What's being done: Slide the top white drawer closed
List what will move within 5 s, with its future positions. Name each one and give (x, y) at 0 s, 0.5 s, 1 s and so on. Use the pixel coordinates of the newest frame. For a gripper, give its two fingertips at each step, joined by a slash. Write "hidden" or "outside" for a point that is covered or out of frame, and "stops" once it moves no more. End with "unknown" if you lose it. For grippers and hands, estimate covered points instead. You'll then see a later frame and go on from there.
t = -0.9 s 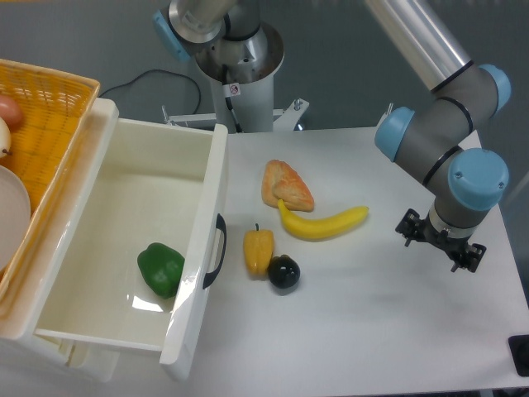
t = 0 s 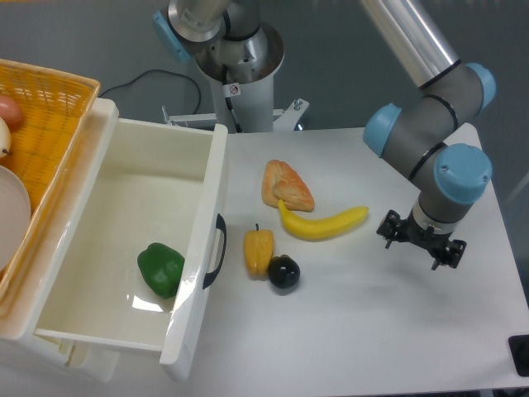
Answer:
white drawer with black handle: (134, 244) (134, 244) (134, 244) (134, 244) (134, 244) (134, 244) (134, 244) (134, 244) (132, 244) (125, 243) (115, 242)
green bell pepper: (160, 269) (160, 269) (160, 269) (160, 269) (160, 269) (160, 269) (160, 269) (160, 269) (159, 268) (153, 267) (142, 266)
gripper: (434, 262)/(392, 243) (416, 269)/(370, 259) (368, 280)/(332, 271) (315, 276)/(312, 275) (278, 278)/(278, 278) (254, 259)/(254, 259) (244, 257)/(244, 257) (237, 254)/(237, 254) (231, 249)/(231, 249) (223, 248)/(223, 248) (215, 247)/(215, 247)

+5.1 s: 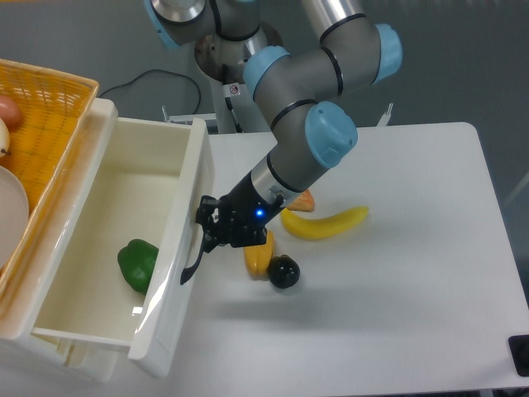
white drawer with black handle: (113, 241) (101, 240) (90, 238) (75, 237) (61, 236) (49, 234) (39, 233) (32, 232) stops
green bell pepper: (140, 265) (127, 263) (115, 262) (100, 260) hidden hidden hidden hidden hidden hidden hidden
gripper: (212, 247)/(212, 247) (198, 245)/(198, 245) (188, 243)/(188, 243) (173, 241)/(173, 241) (158, 238)/(158, 238) (144, 240)/(144, 240) (139, 238)/(139, 238) (129, 235)/(129, 235) (135, 238)/(135, 238) (243, 253)/(199, 233) (364, 256)/(319, 240)

